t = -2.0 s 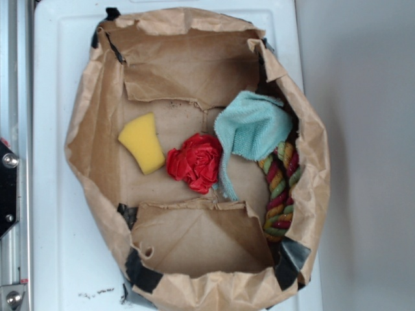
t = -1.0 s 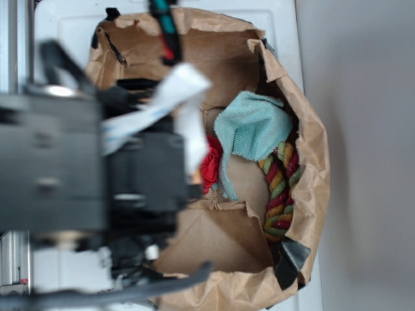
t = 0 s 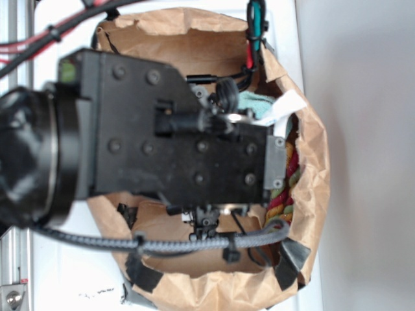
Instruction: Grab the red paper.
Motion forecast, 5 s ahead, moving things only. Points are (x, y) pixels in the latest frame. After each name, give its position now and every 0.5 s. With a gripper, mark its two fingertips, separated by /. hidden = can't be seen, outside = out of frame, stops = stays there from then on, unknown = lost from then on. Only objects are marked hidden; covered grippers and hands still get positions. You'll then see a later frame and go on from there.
crumpled red paper: hidden hidden hidden (197, 159) (198, 158) (200, 157) hidden (192, 162) (189, 168) (197, 166) (195, 165)
black robot gripper: (202, 120)/(200, 194) (203, 122)/(200, 196) (207, 134)/(203, 207) (211, 147)/(204, 212) (213, 150)/(206, 212) (214, 146)/(206, 209) (207, 126)/(200, 201) (193, 108)/(193, 183) (182, 110)/(182, 185) (178, 107)/(177, 186) (180, 107)/(180, 187)

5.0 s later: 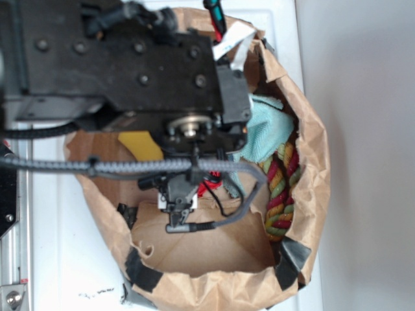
crumpled red paper: (195, 165) (195, 165) (195, 165) (195, 165) hidden hidden hidden hidden hidden (174, 134) (175, 116)
black robot gripper: (180, 107)/(180, 187) (189, 110)/(188, 188) (198, 113)/(196, 190) (197, 126)/(194, 200) (197, 132)/(194, 202) (197, 135)/(194, 198) (197, 139)/(194, 194) (195, 153)/(193, 184) (193, 154)/(192, 180) (189, 123)/(190, 150) (192, 106)/(196, 134)

